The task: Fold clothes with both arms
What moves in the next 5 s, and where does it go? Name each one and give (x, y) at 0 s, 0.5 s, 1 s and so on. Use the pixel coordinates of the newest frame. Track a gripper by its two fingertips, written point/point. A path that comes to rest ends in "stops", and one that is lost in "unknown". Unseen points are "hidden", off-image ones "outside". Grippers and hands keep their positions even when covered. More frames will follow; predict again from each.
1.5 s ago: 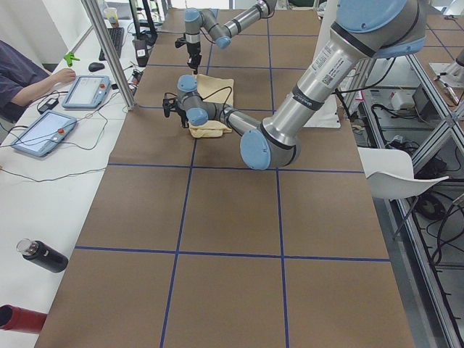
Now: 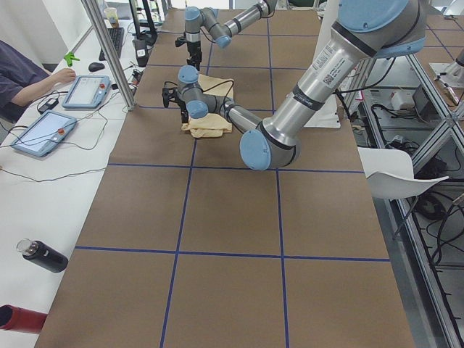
robot's left gripper: (184, 120)/(183, 105) (186, 114)/(185, 98) stops
robot's right gripper: (197, 72)/(203, 67) (218, 72)/(223, 67) (231, 82)/(235, 76) (235, 86)/(238, 80) (236, 85)/(237, 83) (236, 82)/(236, 82) (239, 78)/(239, 78) (233, 80)/(233, 79) (229, 81)/(232, 76) (229, 84)/(233, 78) (230, 85)/(233, 81)

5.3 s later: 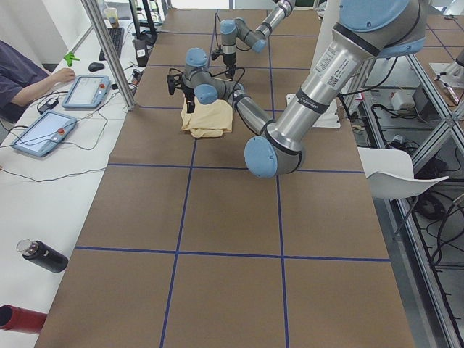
pale yellow shirt: (210, 106) (211, 105) (217, 102) (226, 98) (236, 94) (243, 91) (250, 90) stops
robot's left gripper: (189, 113)/(188, 98) (189, 113)/(187, 98) (188, 112)/(187, 98) (188, 113)/(187, 99) (188, 115)/(187, 100) (188, 115)/(187, 100) (189, 116)/(188, 101) (190, 115)/(188, 100) (207, 113)/(204, 98) (239, 108)/(235, 94) (253, 112)/(248, 98)
robot's right gripper: (232, 84)/(233, 83) (233, 82)/(234, 82) (240, 75)/(240, 75) (251, 74)/(251, 74) (268, 72)/(268, 72) (283, 74)/(283, 73) (289, 76)/(290, 75) (277, 78)/(281, 70) (255, 70)/(260, 61) (240, 62)/(244, 54) (233, 58)/(236, 51)

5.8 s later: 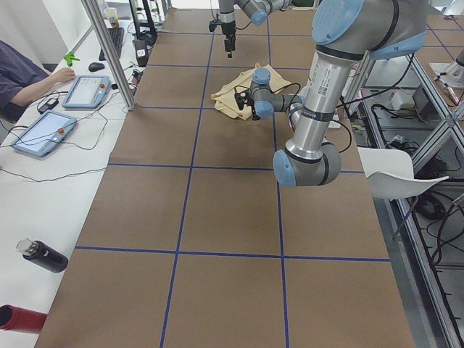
pale yellow shirt: (249, 91) (249, 91) (249, 91) (249, 91) (249, 91) (249, 91) (249, 91) (247, 92) (240, 96) (233, 100) (226, 103)
robot's left gripper: (254, 119)/(249, 106) (250, 121)/(246, 108) (249, 120)/(244, 108) (247, 120)/(243, 109) (247, 119)/(243, 110) (246, 119)/(243, 112) (246, 116)/(244, 112) (241, 112)/(241, 112) (223, 111)/(222, 111) (205, 110)/(205, 109) (190, 111)/(190, 110)

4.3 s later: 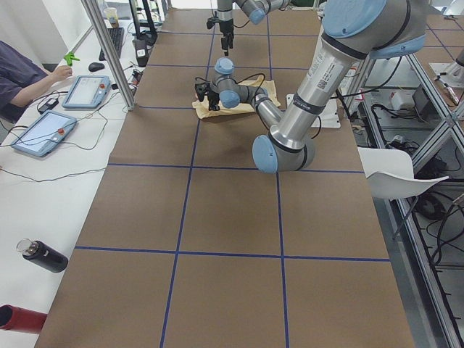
pale yellow shirt: (236, 99) (228, 102) (222, 104) (217, 106) stops
robot's left gripper: (211, 110)/(211, 109) (195, 110)/(195, 110) (184, 112)/(183, 112) (179, 113)/(179, 113) (174, 117)/(172, 107) (179, 117)/(177, 102) (189, 122)/(187, 106) (191, 124)/(189, 108) stops
robot's right gripper: (228, 56)/(232, 49) (227, 56)/(231, 49) (226, 55)/(230, 48) (226, 55)/(230, 48) (224, 56)/(228, 50) (225, 66)/(227, 59) (230, 85)/(230, 76) (237, 95)/(236, 85) (241, 96)/(239, 86) stops

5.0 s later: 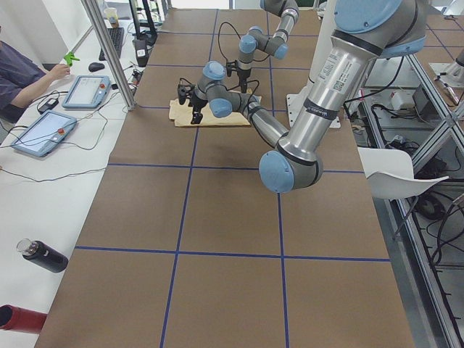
robot's left gripper: (192, 123)/(190, 107) (192, 122)/(190, 106) (192, 121)/(190, 106) (192, 121)/(190, 105) (192, 120)/(190, 104) (198, 119)/(196, 103) (224, 119)/(220, 103) (246, 120)/(241, 105) (252, 124)/(246, 109) (253, 126)/(248, 112) (254, 125)/(249, 113)
robot's right gripper: (243, 96)/(241, 85) (242, 92)/(240, 81) (241, 87)/(239, 77) (229, 85)/(227, 74) (216, 87)/(214, 77) (213, 90)/(212, 81) (221, 84)/(222, 77) (225, 77)/(227, 71) stops

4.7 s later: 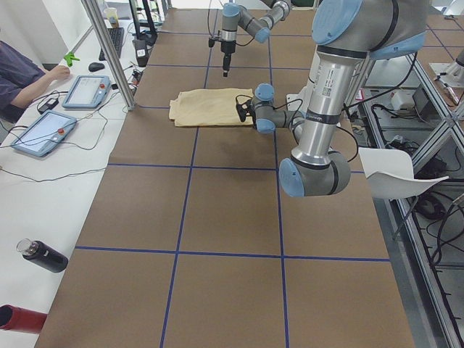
robot's left gripper: (254, 126)/(249, 113) (253, 124)/(250, 115) (253, 122)/(251, 117) (252, 122)/(250, 116) (252, 123)/(249, 116) (251, 122)/(249, 118) (249, 117)/(249, 117) (250, 111)/(250, 110) stops
robot's right gripper: (226, 77)/(228, 72) (226, 77)/(228, 72) (226, 77)/(228, 71) (226, 77)/(228, 71) (227, 77)/(229, 71) (227, 77)/(229, 71) (227, 78)/(229, 72) (233, 84)/(237, 77) (243, 93)/(250, 86) (250, 97)/(256, 89) (253, 99)/(260, 90)

